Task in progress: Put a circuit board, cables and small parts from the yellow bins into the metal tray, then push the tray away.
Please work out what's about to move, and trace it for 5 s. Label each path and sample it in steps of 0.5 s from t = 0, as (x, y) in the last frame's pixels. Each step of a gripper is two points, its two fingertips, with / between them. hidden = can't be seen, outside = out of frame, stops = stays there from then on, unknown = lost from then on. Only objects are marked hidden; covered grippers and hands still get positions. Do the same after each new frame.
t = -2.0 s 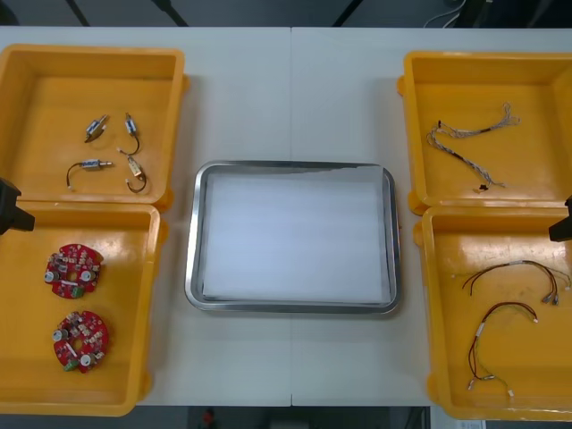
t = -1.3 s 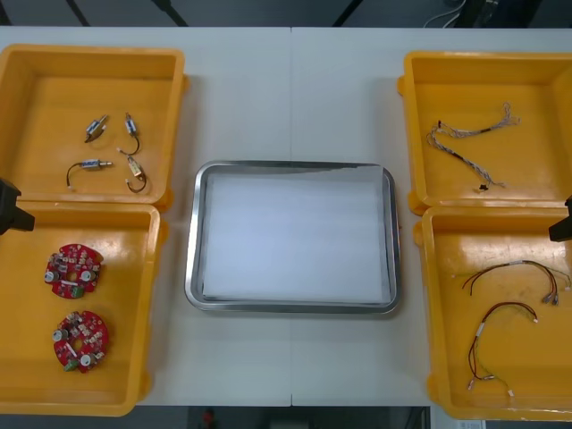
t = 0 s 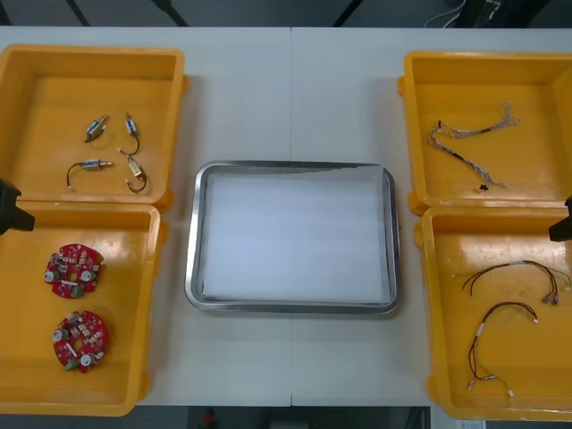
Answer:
robot's left gripper: (31, 226)/outside (31, 226)/outside (31, 226)/outside (31, 226)/outside (23, 243)/outside (21, 238)/outside (43, 236)/(11, 243) (68, 239)/(39, 246) (94, 252)/(66, 260) (90, 254)/(63, 266) (101, 267)/(75, 278)
robot's right gripper: (550, 236)/outside (550, 236)/outside (550, 236)/outside (550, 236)/outside (545, 238)/outside (551, 228)/outside (557, 221)/(570, 251) (543, 230)/(550, 260) (520, 242)/(525, 271) (506, 253)/(510, 280) (502, 256)/(505, 284)

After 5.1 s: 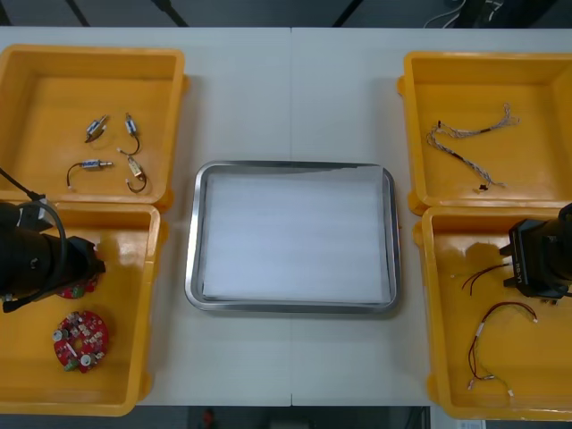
red circuit board: (73, 271) (74, 273) (75, 273) (76, 276) (77, 277) (69, 272) (49, 263) (41, 237) (53, 231) (100, 231) (156, 237)
red, black and yellow cable: (522, 276) (521, 279) (521, 285) (526, 283) (534, 268) (542, 254) (549, 245) (530, 246) (523, 253) stops
robot's left gripper: (103, 268)/(76, 279) (107, 271)/(81, 281) (106, 269)/(79, 279) (106, 277)/(89, 282) (102, 278)/(93, 280) (95, 275)/(85, 277) (79, 261)/(68, 263) (75, 238)/(63, 240) (87, 228)/(75, 231) (124, 219)/(112, 222) (186, 229)/(176, 235)
robot's right gripper: (502, 256)/(505, 283) (502, 270)/(502, 271) (509, 284)/(510, 284) (531, 271)/(531, 272) (537, 254)/(537, 255) (540, 246)/(541, 247) (550, 245)/(551, 245) (537, 254)/(538, 254) (527, 264)/(527, 263) stops

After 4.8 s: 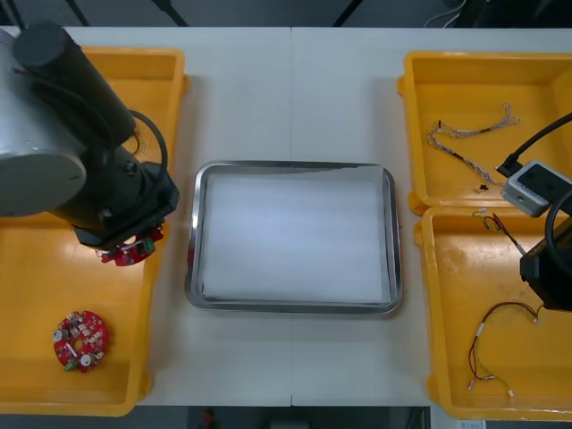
red circuit board: (130, 234) (193, 241) (224, 251) (233, 256) (235, 260) stops
red, black and yellow cable: (523, 253) (523, 253) (523, 253) (523, 253) (523, 253) (523, 253) (523, 253) (506, 252) (451, 250) (389, 246) (348, 247)
robot's left gripper: (158, 222)/(148, 229) (222, 230)/(212, 236) (254, 241)/(246, 247) (262, 247)/(254, 253) (262, 251)/(251, 258) (269, 247)/(245, 263) (256, 221)/(226, 238) (179, 171)/(148, 193) (124, 142)/(91, 156) (70, 100)/(39, 116) (45, 77)/(15, 89)
robot's right gripper: (527, 264)/(527, 263) (527, 264)/(527, 263) (527, 264)/(528, 263) (527, 264)/(528, 263) (527, 264)/(528, 263) (527, 264)/(528, 263) (527, 264)/(528, 263) (522, 266)/(522, 265) (450, 257)/(451, 256) (396, 246)/(396, 245) (349, 248)/(349, 247)

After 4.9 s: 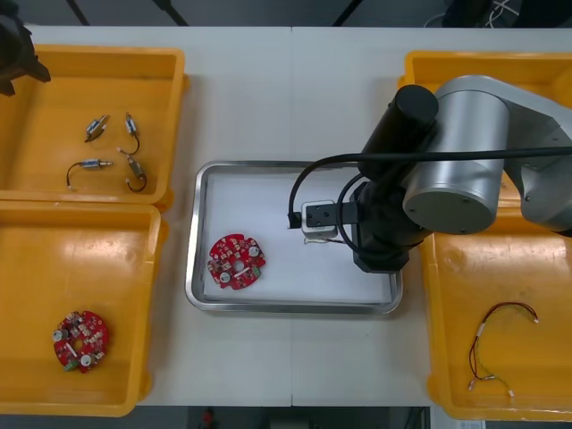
red, black and yellow cable: (353, 244) (328, 261) (326, 264) stops
small silver motor with wire: (96, 129) (96, 129) (96, 129) (96, 129) (96, 131) (98, 130) (97, 121) (92, 105) (99, 90) (126, 124) (200, 163)
robot's left gripper: (48, 79)/(17, 91) (76, 74)/(48, 80) (97, 90)/(71, 96) (109, 125)/(84, 120) (116, 133)/(93, 129) (106, 134)/(98, 132) (109, 127)/(101, 126) (101, 109)/(93, 108) (110, 94)/(99, 96) (132, 124)/(121, 126) (205, 162)/(195, 167)
robot's right gripper: (357, 245)/(356, 244) (332, 268)/(332, 267) (327, 284)/(325, 267) (333, 287)/(329, 257) (353, 248)/(365, 219) (409, 228)/(432, 207) (467, 194)/(497, 181) (516, 185)/(547, 177) (515, 163)/(540, 150) (496, 145)/(515, 129) (506, 135)/(518, 111)

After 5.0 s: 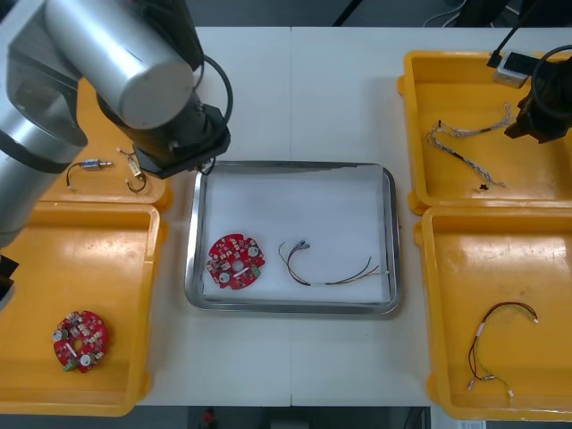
small silver motor with wire: (200, 163) (220, 187) (233, 203) (233, 207) stops
robot's left gripper: (205, 162)/(195, 167) (236, 195)/(227, 198) (241, 205)/(231, 208) (241, 203)/(228, 207) (247, 200)/(224, 207) (245, 191)/(214, 201) (181, 155)/(149, 167) (134, 136)/(103, 142) (105, 139)/(82, 129) (97, 134)/(75, 125) (100, 142)/(83, 124)
robot's right gripper: (506, 135)/(518, 111) (514, 124)/(525, 100) (488, 126)/(498, 102) (478, 139)/(486, 116) (480, 147)/(489, 125) (487, 138)/(487, 138) (487, 131)/(487, 131) (480, 113)/(496, 93) (508, 113)/(531, 104) (495, 110)/(519, 105) (489, 126)/(512, 121)

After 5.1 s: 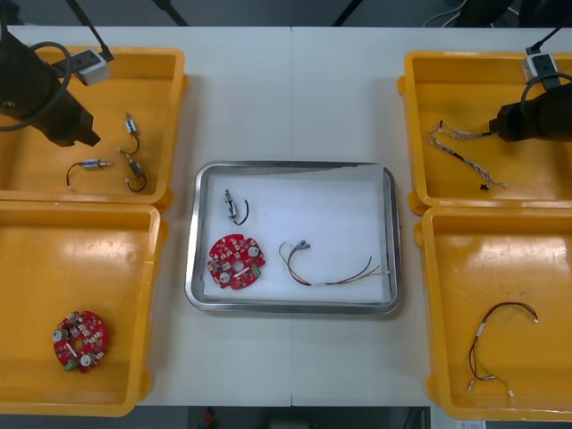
small silver motor with wire: (88, 167) (88, 167) (88, 167) (88, 167) (88, 164) (87, 160) (81, 146) (62, 115) (42, 103) (27, 120) (27, 147)
white twisted cable: (484, 130) (484, 139) (497, 149) (498, 151) (498, 151) (498, 151) (498, 151) (499, 154) (504, 139) (506, 111) (499, 100)
robot's left gripper: (98, 143)/(81, 125) (99, 156)/(89, 133) (106, 173)/(98, 149) (103, 176)/(95, 153) (100, 178)/(92, 155) (98, 170)/(95, 163) (90, 151)/(87, 144) (69, 118)/(64, 111) (52, 106)/(43, 102) (34, 111)/(22, 111) (42, 151)/(30, 152)
robot's right gripper: (489, 128)/(512, 124) (496, 132)/(496, 132) (507, 136)/(507, 136) (501, 146)/(521, 138) (518, 156)/(541, 155) (492, 152)/(516, 157) (485, 155)/(510, 161) (500, 159)/(500, 159) (504, 135)/(505, 135) (514, 105)/(515, 104) (499, 99)/(500, 98)

